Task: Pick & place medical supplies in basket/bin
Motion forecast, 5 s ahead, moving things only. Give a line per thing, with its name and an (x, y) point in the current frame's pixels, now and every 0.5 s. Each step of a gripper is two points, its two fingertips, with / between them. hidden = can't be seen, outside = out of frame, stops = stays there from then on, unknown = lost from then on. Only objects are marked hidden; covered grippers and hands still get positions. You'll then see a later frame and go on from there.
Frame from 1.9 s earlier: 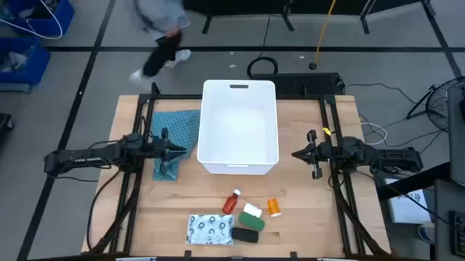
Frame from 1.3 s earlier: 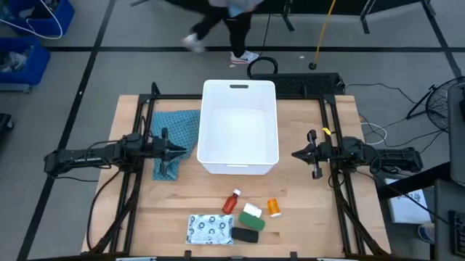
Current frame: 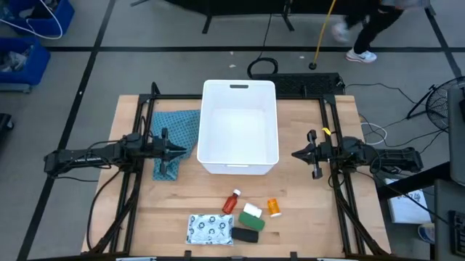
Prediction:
robot's left gripper: (187, 150)/(187, 153) (187, 150)/(187, 153) (187, 150)/(187, 153) (187, 150)/(187, 153) (187, 150)/(187, 153) (187, 150)/(187, 153) (186, 149)/(186, 152) (183, 151)/(183, 154) (184, 153)/(183, 156) (208, 177)/(206, 192) (230, 218)/(228, 239)
robot's right gripper: (291, 156)/(291, 156) (291, 156)/(291, 156) (291, 156)/(291, 156) (291, 156)/(291, 156) (291, 156)/(291, 156) (291, 156)/(291, 156) (291, 156)/(291, 156) (295, 153)/(295, 152) (295, 143)/(296, 141) (294, 139)/(294, 137) (294, 138)/(295, 134)

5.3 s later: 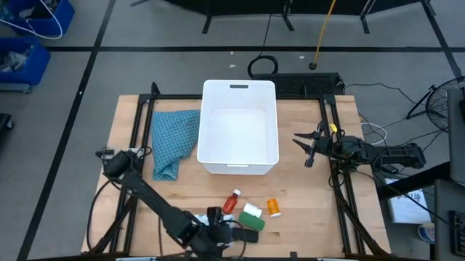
white patterned pouch: (210, 230) (211, 230) (213, 230) (214, 228) (211, 190) (212, 119) (233, 103) (242, 123) (241, 134) stops
robot's left gripper: (229, 227)/(228, 247) (224, 232)/(222, 251) (224, 239)/(223, 246) (216, 243)/(216, 243) (207, 210)/(207, 210) (207, 121)/(207, 121) (241, 99)/(241, 99) (251, 123)/(251, 123) (251, 136)/(251, 137) (243, 120)/(241, 131) (204, 151)/(204, 152)

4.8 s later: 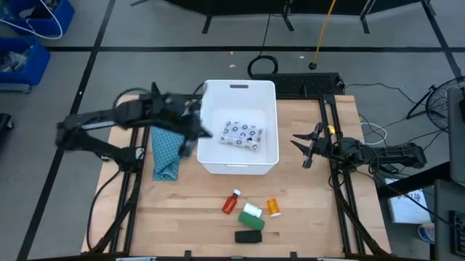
robot's left gripper: (212, 136)/(212, 137) (199, 150)/(199, 150) (197, 147)/(197, 148) (197, 147)/(197, 147) stops
robot's right gripper: (292, 140)/(293, 135) (292, 139)/(294, 135) (292, 143)/(293, 138) (284, 157)/(284, 152) (276, 180)/(277, 174) (281, 186)/(285, 180) (276, 199)/(286, 188) (269, 204)/(281, 194) (269, 214)/(280, 204) (276, 212)/(283, 201) (276, 208)/(280, 202)

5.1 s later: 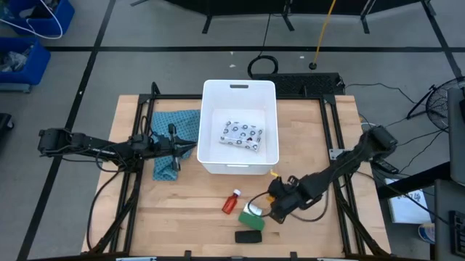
orange pill bottle: (275, 201) (279, 178) (289, 170) (294, 165) (297, 133) (281, 131) (261, 138) (242, 146) (242, 152) (239, 150) (239, 148)
robot's right gripper: (274, 206)/(278, 198) (278, 183)/(278, 173) (288, 175)/(286, 165) (292, 171)/(291, 162) (295, 139)/(296, 128) (256, 108)/(258, 98) (239, 134)/(236, 126) (241, 149)/(236, 142) (247, 155)/(242, 150) (244, 152)/(237, 142) (243, 134)/(238, 122)

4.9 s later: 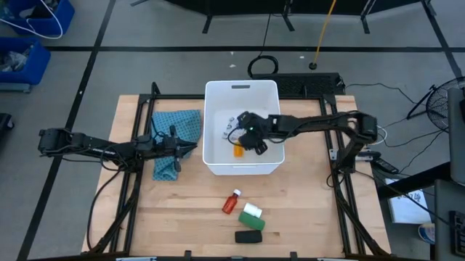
robot's left gripper: (197, 144)/(198, 146) (197, 144)/(198, 146) (197, 144)/(198, 146) (197, 144)/(198, 146) (204, 150)/(204, 152) (219, 186)/(220, 188) (227, 175)/(228, 177) (226, 163)/(227, 165) (223, 197)/(223, 197) (228, 200)/(232, 212) (224, 197)/(233, 212)
robot's right gripper: (243, 139)/(237, 127) (264, 123)/(263, 119) (285, 134)/(285, 134) (289, 140)/(289, 140) stops

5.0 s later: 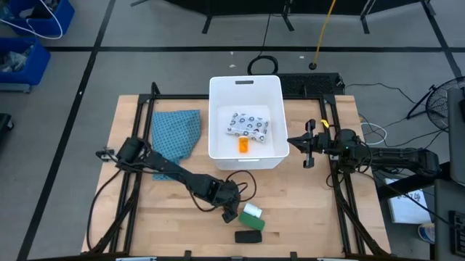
red bottle with white cap: hidden (232, 204) (216, 181) (199, 158) (182, 136) (213, 124) (243, 112) (253, 123) (257, 141) (251, 142) (243, 144)
robot's left gripper: (224, 197)/(233, 212) (224, 198)/(229, 208) (226, 198)/(228, 206) (204, 170)/(205, 179) (185, 134)/(187, 141) (180, 115)/(183, 121) (233, 99)/(236, 107) (255, 128)/(257, 135) (256, 140)/(256, 147) (249, 138)/(249, 145) (240, 142)/(240, 148)

